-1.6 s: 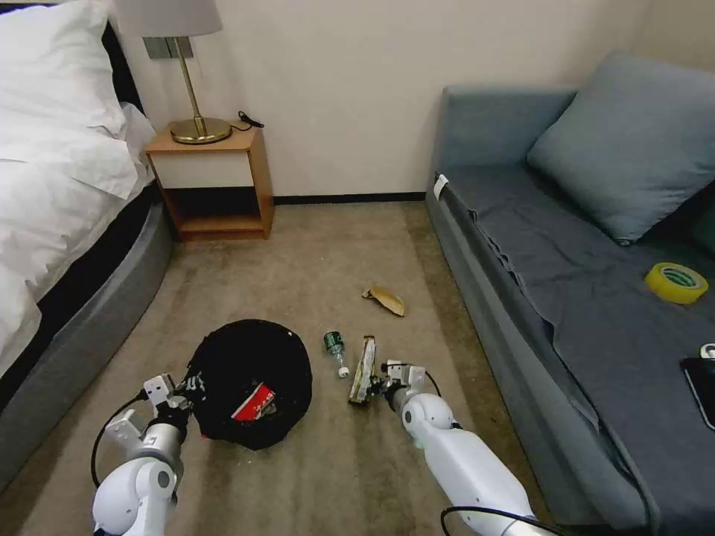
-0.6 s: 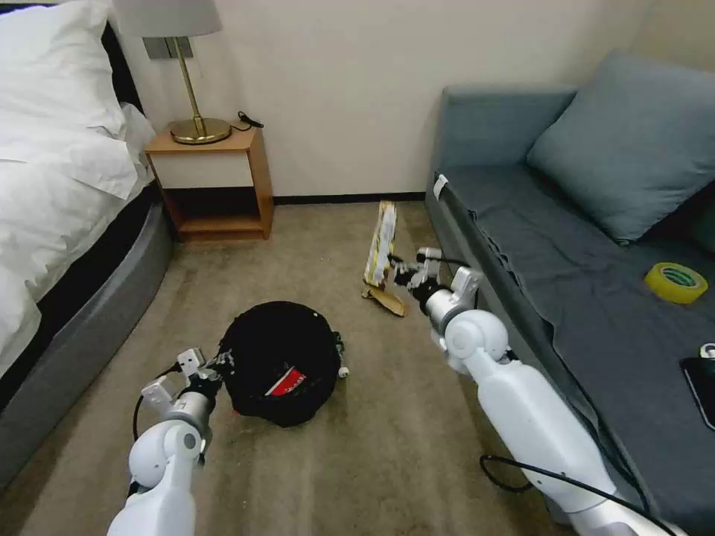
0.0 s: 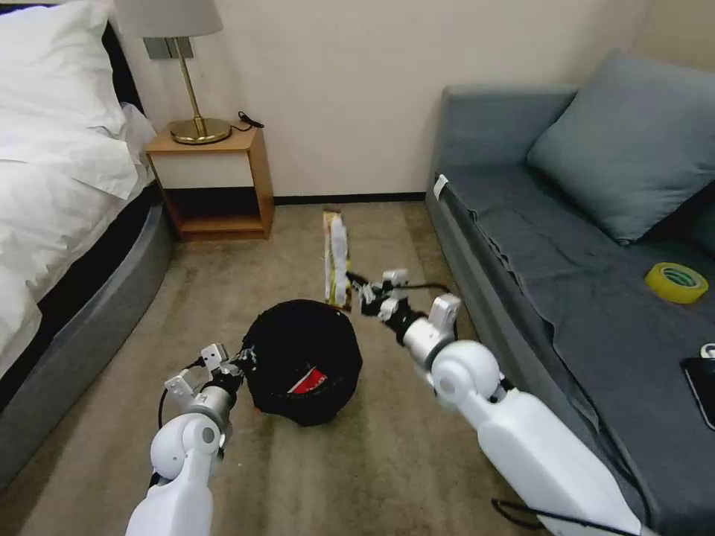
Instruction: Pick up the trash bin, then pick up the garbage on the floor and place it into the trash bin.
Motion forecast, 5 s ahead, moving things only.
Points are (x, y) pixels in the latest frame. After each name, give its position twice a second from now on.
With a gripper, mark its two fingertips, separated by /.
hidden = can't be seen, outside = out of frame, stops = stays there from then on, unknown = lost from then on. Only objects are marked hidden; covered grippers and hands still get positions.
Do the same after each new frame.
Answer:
trash bin with black liner: (303, 362) (296, 358) (289, 354) (281, 351) (268, 349) (259, 342) (250, 335) (247, 332) (245, 332) (241, 333) (237, 338)
long white and yellow wrapper: (336, 259) (311, 296) (286, 333) (263, 363) (251, 362) (242, 355) (234, 349) (230, 346) (229, 347) (226, 348) (221, 352)
plastic bottle with green label: hidden hidden hidden (335, 351) (335, 351) (335, 352) (335, 353) (335, 364) (333, 383) (334, 403) (333, 423)
crumpled brown paper bag: (384, 300) (384, 300) (384, 300) (384, 300) (384, 301) (384, 301) (384, 302) (385, 311) (386, 325) (388, 339) (390, 352)
red paper cup: (308, 382) (305, 377) (301, 372) (296, 367) (284, 365) (277, 358) (269, 351) (265, 349) (263, 350) (261, 351) (256, 356)
robot's left gripper: (254, 344)/(256, 343) (256, 344)/(257, 343) (249, 343)/(250, 342) (229, 335)/(231, 334) (212, 340)/(214, 339) (198, 334)/(200, 333) (191, 322)/(193, 321) (191, 321)/(192, 320) (189, 322)/(191, 320) (186, 322)/(188, 320) (182, 322)/(183, 320)
robot's right gripper: (351, 273)/(351, 273) (318, 337)/(318, 337) (311, 341)/(301, 347) (357, 285)/(325, 304) (415, 260)/(370, 279) (438, 281)/(392, 300) (438, 282)/(392, 301) (439, 285)/(393, 304) (436, 286)/(391, 305) (431, 288)/(387, 307) (418, 291)/(375, 311)

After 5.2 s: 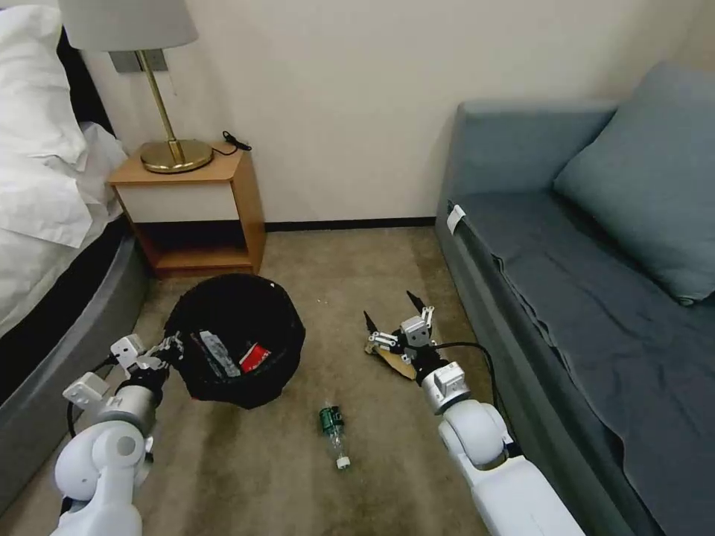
trash bin with black liner: (235, 341) (226, 350) (217, 359) (208, 364) (199, 370) (192, 376) (191, 377) (198, 375) (208, 373) (230, 368) (253, 364)
long white and yellow wrapper: (219, 354) (210, 363) (200, 372) (192, 378) (183, 384) (176, 389) (176, 391) (182, 389) (192, 386) (213, 381) (234, 375)
plastic bottle with green label: (333, 431) (333, 431) (333, 431) (333, 431) (333, 431) (333, 431) (333, 429) (339, 417) (335, 395) (294, 332) (253, 269)
red paper cup: (254, 358) (245, 367) (236, 375) (228, 380) (220, 386) (213, 390) (212, 392) (219, 391) (228, 389) (248, 385) (268, 380)
robot's left gripper: (179, 328)/(181, 327) (168, 344)/(170, 343) (158, 349)/(160, 348) (146, 360)/(148, 359) (140, 366)/(141, 364) (134, 370)/(136, 368) (133, 372)/(135, 371) (134, 372)/(135, 370) (150, 365)/(152, 364) (177, 358)/(179, 356) (205, 349)/(207, 348)
robot's right gripper: (411, 294)/(369, 314) (389, 344)/(354, 369) (343, 377)/(310, 400) (326, 403)/(293, 425) (345, 411)/(312, 430) (356, 420)/(324, 439) (354, 424)/(324, 441) (347, 427)/(333, 436) (348, 398)/(339, 403) (343, 267)/(333, 271) (254, 245)/(243, 252)

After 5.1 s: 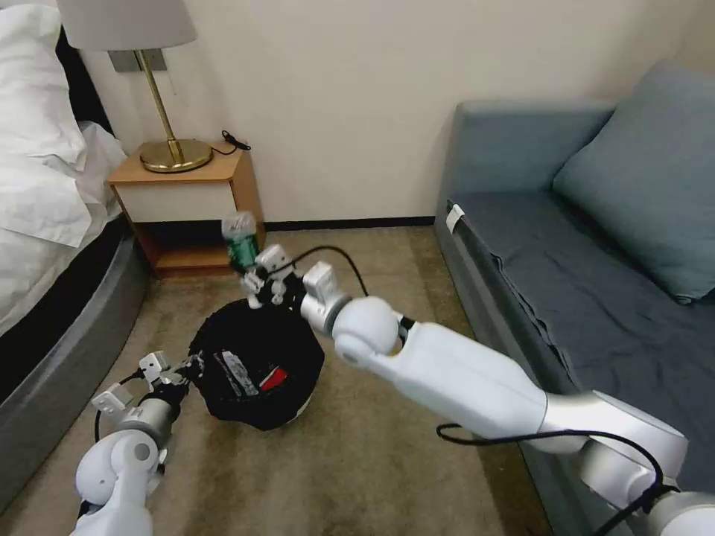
trash bin with black liner: (257, 363) (252, 361) (257, 360) (252, 360) (245, 358) (247, 354) (247, 353) (246, 352) (242, 349) (238, 350) (233, 356)
long white and yellow wrapper: (238, 374) (240, 372) (244, 370) (246, 365) (247, 363) (252, 359) (252, 358) (251, 356) (249, 354) (246, 355) (241, 361)
plastic bottle with green label: (245, 257) (230, 323) (230, 347) (242, 362) (242, 364) (245, 360) (245, 359) (244, 358) (242, 355) (238, 356) (233, 362)
crumpled brown paper bag: hidden (391, 357) (391, 357) (391, 357) hidden (391, 357) (393, 369) (395, 382) (397, 393) (399, 400) (399, 400)
red paper cup: (273, 380) (273, 377) hidden (271, 373) (270, 366) (273, 362) (273, 361) (272, 359) (269, 356) (266, 356) (261, 362)
robot's left gripper: (203, 349)/(205, 348) (203, 347)/(205, 346) (205, 347)/(206, 345) (204, 347)/(206, 346) (187, 345)/(189, 344) (193, 339)/(194, 338) (192, 338)/(194, 337) (191, 338)/(193, 337) (191, 340)/(193, 339) (179, 338)/(181, 337) (166, 349)/(168, 348)
robot's right gripper: (247, 256)/(236, 264) (233, 325)/(223, 335) (235, 339)/(216, 360) (263, 315)/(227, 351) (370, 252)/(327, 275) (451, 266)/(404, 282) (449, 268)/(402, 284) (445, 268)/(399, 284) (420, 299)/(383, 317) (380, 332)/(352, 350) (408, 342)/(383, 359)

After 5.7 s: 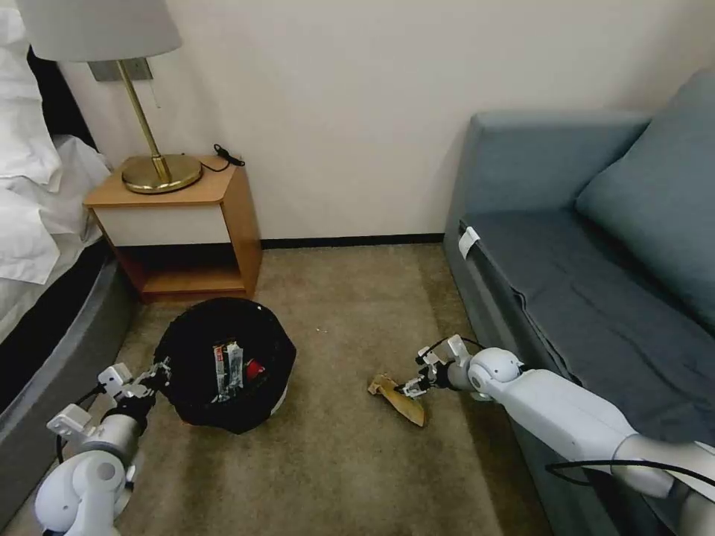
trash bin with black liner: (226, 365) (222, 370) (218, 374) (222, 372) (226, 372) (227, 370) (233, 366) (244, 361) (262, 355) (277, 357) (285, 364)
long white and yellow wrapper: (234, 370) (231, 374) (228, 377) (232, 375) (235, 375) (236, 373) (242, 370) (252, 366) (269, 359) (285, 360) (287, 370)
plastic bottle with green label: (227, 371) (223, 375) (220, 380) (225, 377) (228, 376) (230, 374) (235, 371) (245, 367) (263, 360) (278, 361) (282, 373)
crumpled brown paper bag: (399, 400) (399, 399) (400, 399) (406, 385) (404, 384) (404, 383) (401, 364) (390, 322) (356, 272) (303, 291) (282, 325)
red paper cup: (254, 370) (250, 374) (247, 379) (250, 376) (254, 375) (255, 373) (260, 371) (270, 367) (286, 363) (301, 366) (308, 373)
robot's left gripper: (169, 354)/(171, 353) (171, 356)/(172, 355) (165, 365)/(166, 364) (168, 363)/(169, 362) (171, 362)/(172, 361) (172, 360)/(174, 359) (178, 356)/(180, 355) (190, 350)/(191, 349) (211, 337)/(213, 336) (227, 337)/(229, 336) (235, 345)/(237, 344)
robot's right gripper: (424, 374)/(399, 390) (419, 377)/(394, 394) (393, 385)/(370, 403) (412, 379)/(387, 395) (410, 382)/(391, 393) (407, 384)/(398, 389) (402, 377)/(402, 378) (386, 315)/(385, 316) (345, 252)/(345, 252) (282, 270)/(282, 270) (272, 324)/(272, 324)

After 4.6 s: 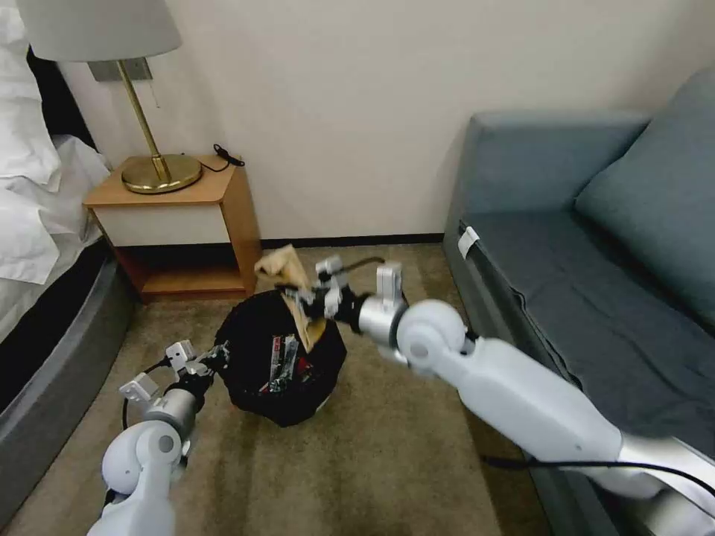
trash bin with black liner: (280, 357) (286, 366) (285, 366) (283, 367) (281, 367) (281, 382) (280, 391) stops
long white and yellow wrapper: (288, 361) (287, 373) (288, 372) (292, 366) (295, 361) (293, 373) (292, 382) stops
crumpled brown paper bag: (293, 295) (279, 333) (266, 345) (275, 364) (284, 383) (281, 394) (281, 401) stops
robot's left gripper: (229, 338)/(230, 337) (235, 347)/(237, 346) (237, 348)/(238, 347) (238, 349)/(239, 347) (229, 350)/(231, 349) (230, 365)/(231, 364) (228, 376)/(235, 371) (210, 337)/(238, 330) (179, 330)/(232, 328) (170, 357)/(225, 350) (174, 356)/(229, 350)
robot's right gripper: (281, 286)/(281, 286) (269, 325)/(269, 325) (259, 336)/(250, 343) (273, 328)/(243, 349) (317, 285)/(280, 307) (369, 272)/(332, 295) (389, 275)/(350, 299) (429, 272)/(386, 295) (477, 288)/(425, 303) (493, 307)/(440, 320) (493, 313)/(440, 326)

